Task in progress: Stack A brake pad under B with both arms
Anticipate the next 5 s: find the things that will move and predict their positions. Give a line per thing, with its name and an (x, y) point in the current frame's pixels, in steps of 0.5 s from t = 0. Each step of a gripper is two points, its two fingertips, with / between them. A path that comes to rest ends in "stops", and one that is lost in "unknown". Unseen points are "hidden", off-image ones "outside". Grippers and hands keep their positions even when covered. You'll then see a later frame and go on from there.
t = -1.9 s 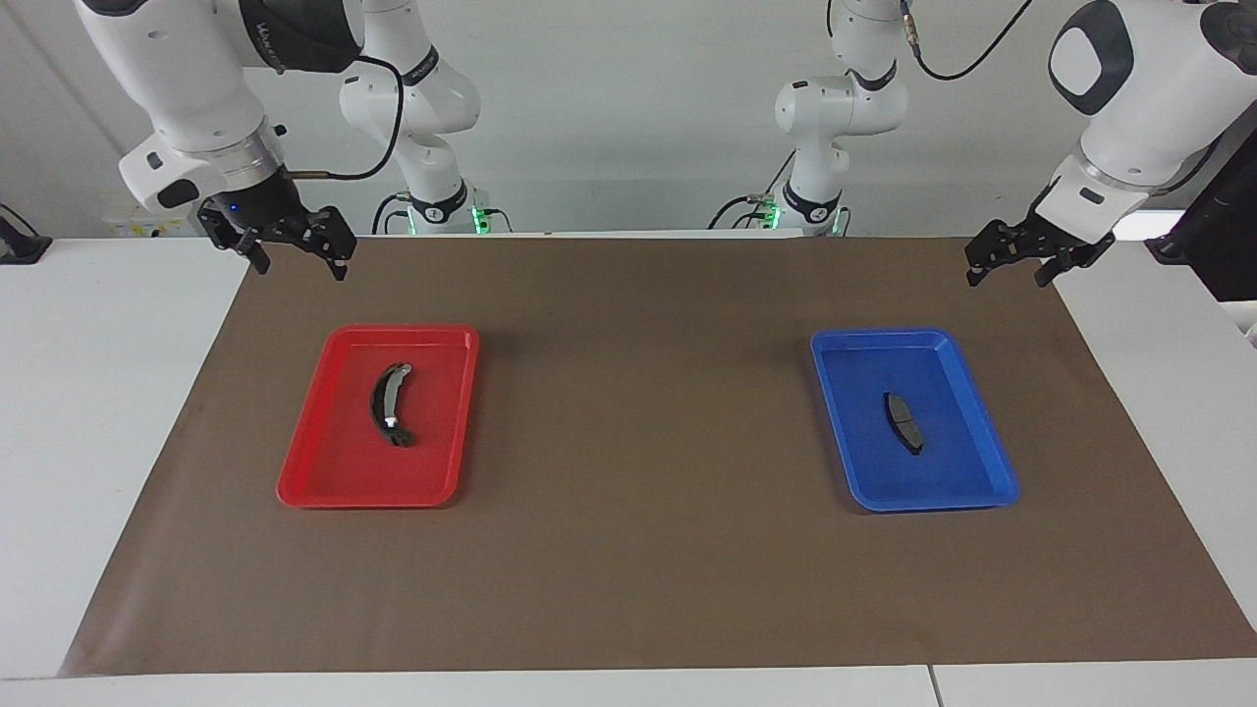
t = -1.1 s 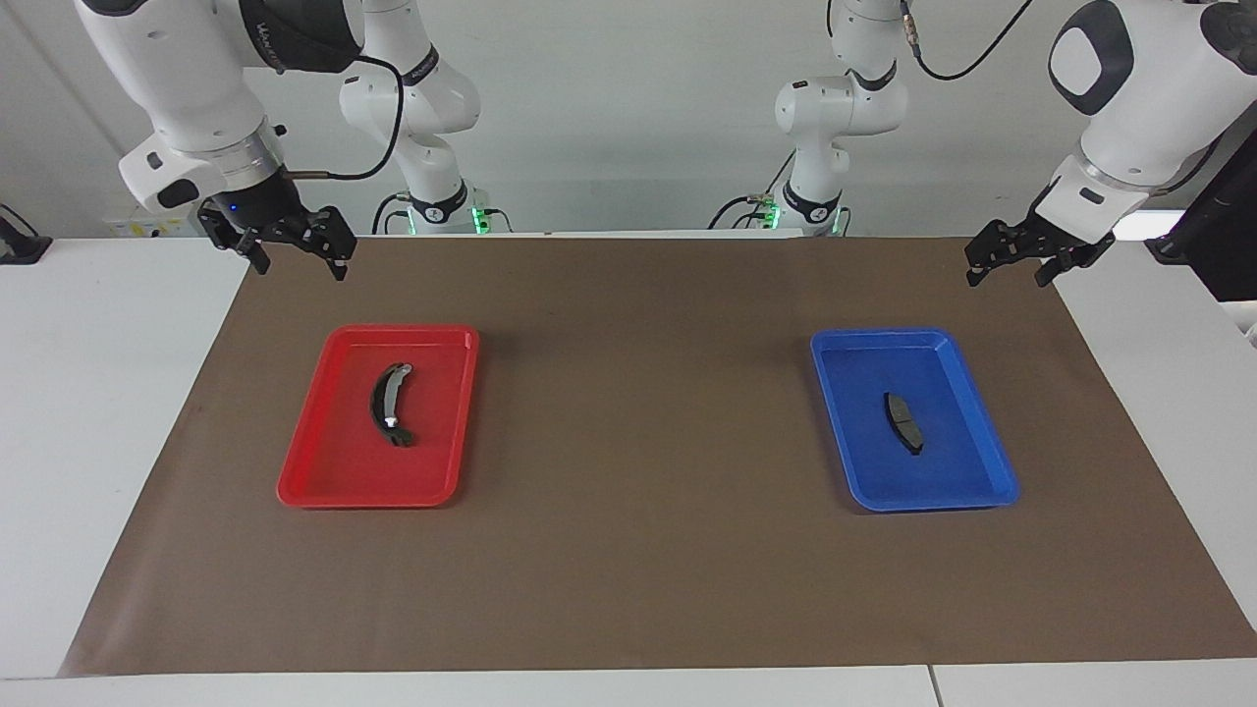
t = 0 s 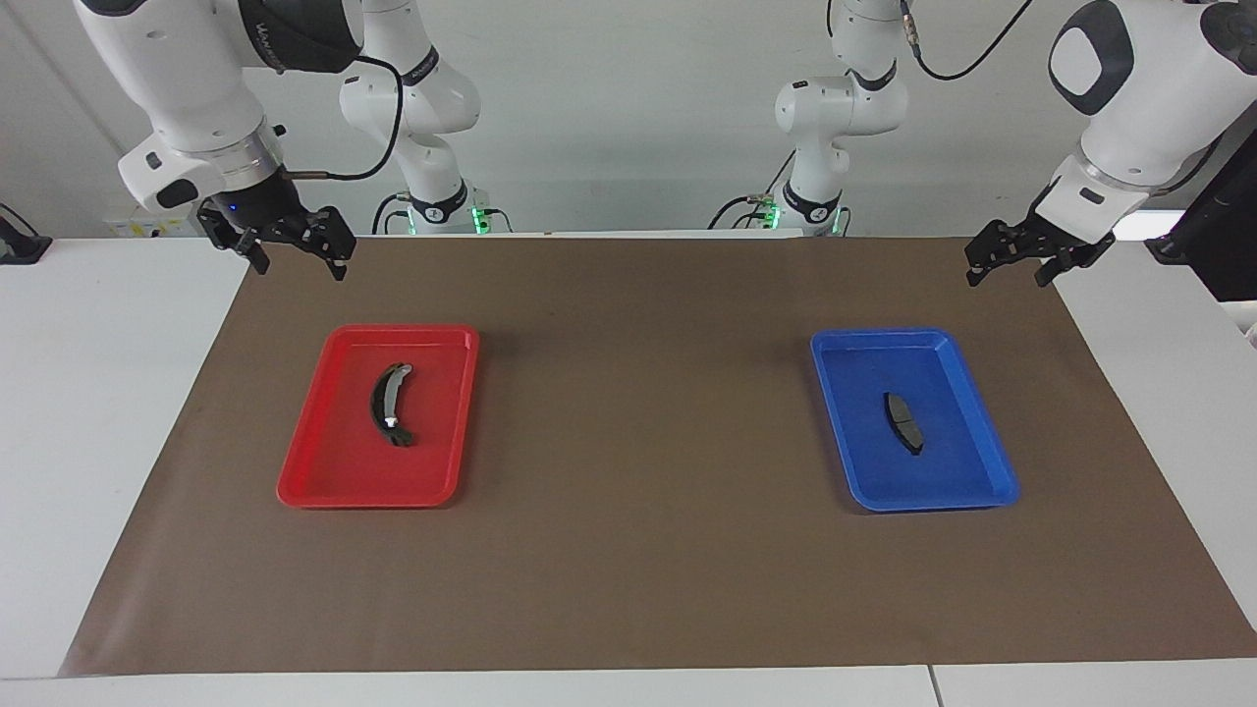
small dark brake pad: (904, 422) (904, 422) (904, 422) (904, 422) (904, 422) (904, 422) (904, 421) (889, 410) (771, 410) (680, 415) (664, 419)
robot's left gripper: (980, 278)/(1044, 277) (979, 278)/(1043, 277) (951, 317)/(1012, 318) (899, 377)/(953, 377) (877, 408)/(924, 404) (879, 424)/(926, 419) (897, 428)/(920, 426) (895, 412)/(918, 411) (760, 406)/(784, 408) (663, 418)/(685, 419) (643, 425)/(668, 425)
robot's right gripper: (265, 268)/(336, 274) (265, 268)/(336, 274) (265, 268)/(336, 274) (264, 268)/(336, 274) (264, 268)/(336, 274) (264, 268)/(335, 274) (263, 268)/(335, 274) (263, 268)/(335, 275) (262, 300)/(331, 306) (327, 385)/(386, 381) (351, 407)/(405, 401)

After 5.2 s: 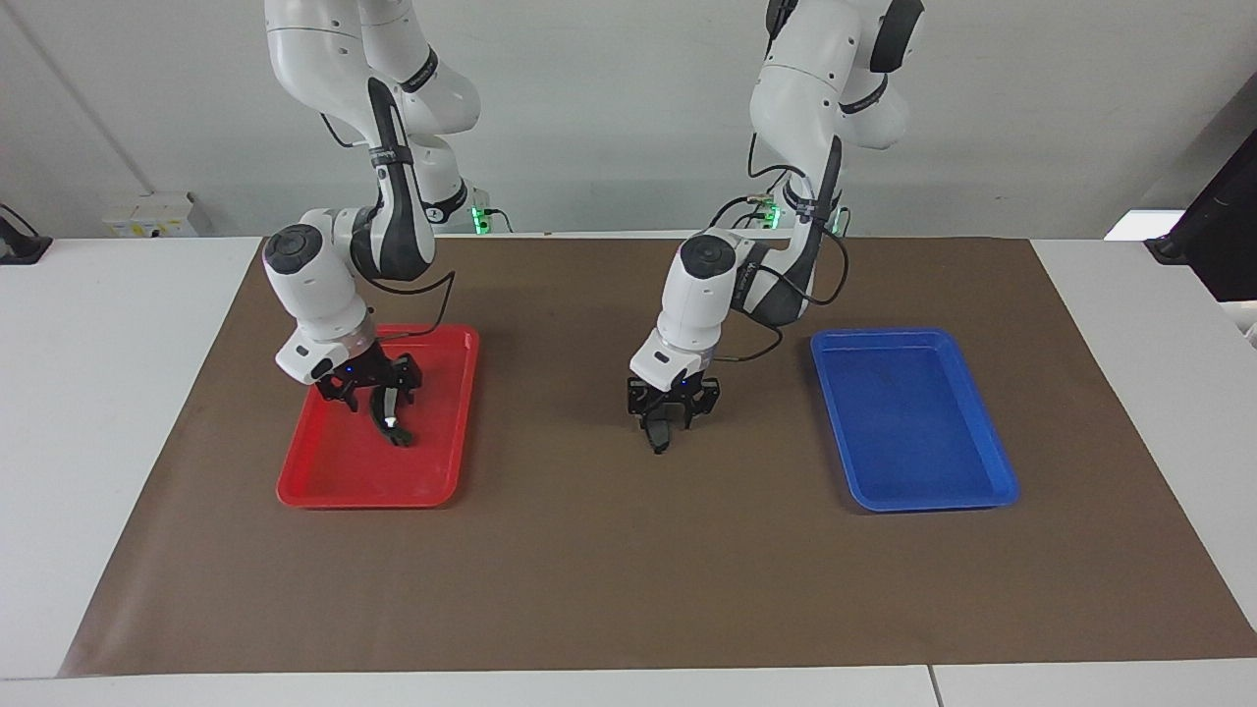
curved black and silver brake pad: (391, 403) (391, 403) (413, 403) (555, 404) (634, 406) (649, 408) stops
robot's left gripper: (645, 427)/(684, 426) (765, 410)/(822, 408) (903, 360)/(967, 365) (958, 289)/(1023, 296) (971, 278)/(1037, 283) (973, 279)/(1039, 284) stops
robot's right gripper: (356, 409)/(408, 401) (371, 410)/(396, 406) (393, 405)/(419, 402) (539, 402)/(564, 401) (615, 408)/(640, 408) (627, 409)/(651, 408) (628, 412)/(653, 411) (628, 414)/(653, 413) (621, 408)/(673, 405) (526, 417)/(584, 424) (381, 380)/(444, 393)

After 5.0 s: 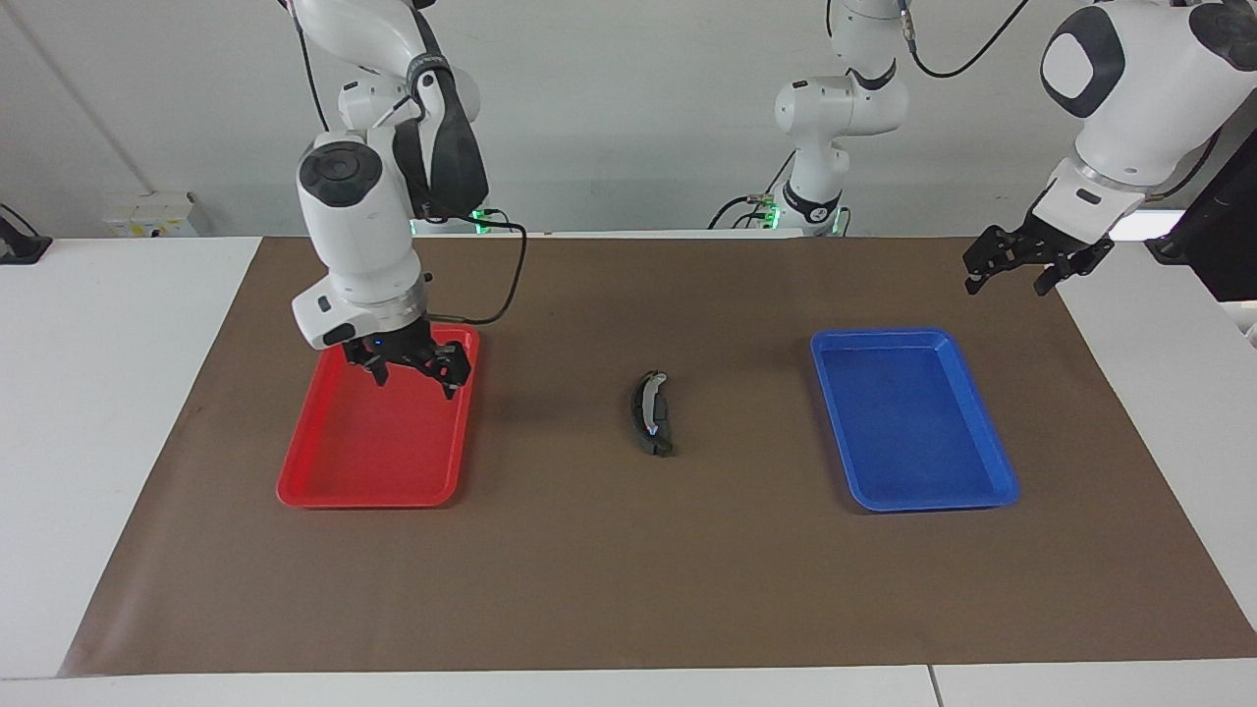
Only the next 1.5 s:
robot's right gripper: (385, 382)/(447, 395) (275, 317)/(342, 330) (261, 260)/(331, 270) (275, 255)/(346, 262)

